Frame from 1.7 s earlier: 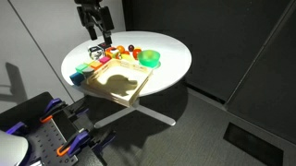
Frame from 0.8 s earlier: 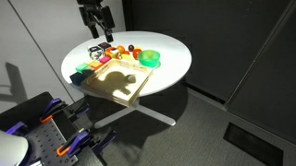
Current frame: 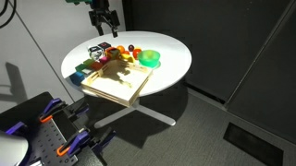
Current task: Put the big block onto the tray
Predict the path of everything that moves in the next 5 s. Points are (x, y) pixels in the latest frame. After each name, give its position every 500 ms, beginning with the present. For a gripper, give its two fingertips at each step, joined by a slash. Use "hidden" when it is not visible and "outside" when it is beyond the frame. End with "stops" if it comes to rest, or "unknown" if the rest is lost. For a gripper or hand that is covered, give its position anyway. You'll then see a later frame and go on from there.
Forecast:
gripper: (115, 37)/(103, 36) (116, 38)/(104, 37) (114, 42)/(102, 41) (114, 42)/(102, 41) (111, 48)/(99, 47) (111, 50)/(99, 49) (111, 53)/(100, 51) (112, 52)/(101, 51) (113, 53)/(103, 51) stops

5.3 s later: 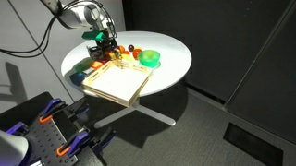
big colorful number block: (113, 54) (113, 55) (114, 55) (114, 54) (114, 53) (115, 53) (117, 53) (121, 60) (127, 67) (126, 74) (125, 82)
gripper: (115, 53)/(105, 52) (116, 54)/(107, 53) (115, 55)/(109, 55) (114, 55)/(110, 54) (113, 51)/(109, 50) (113, 48)/(110, 48) (115, 50)/(112, 50) (120, 58)/(117, 57) (125, 64)/(123, 63) (130, 67)/(126, 65) (130, 61)/(122, 57)

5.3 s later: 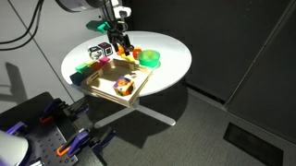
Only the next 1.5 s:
gripper: (127, 56)/(118, 52) (121, 46)/(111, 43) (108, 41)/(97, 39) (100, 36)/(89, 33)

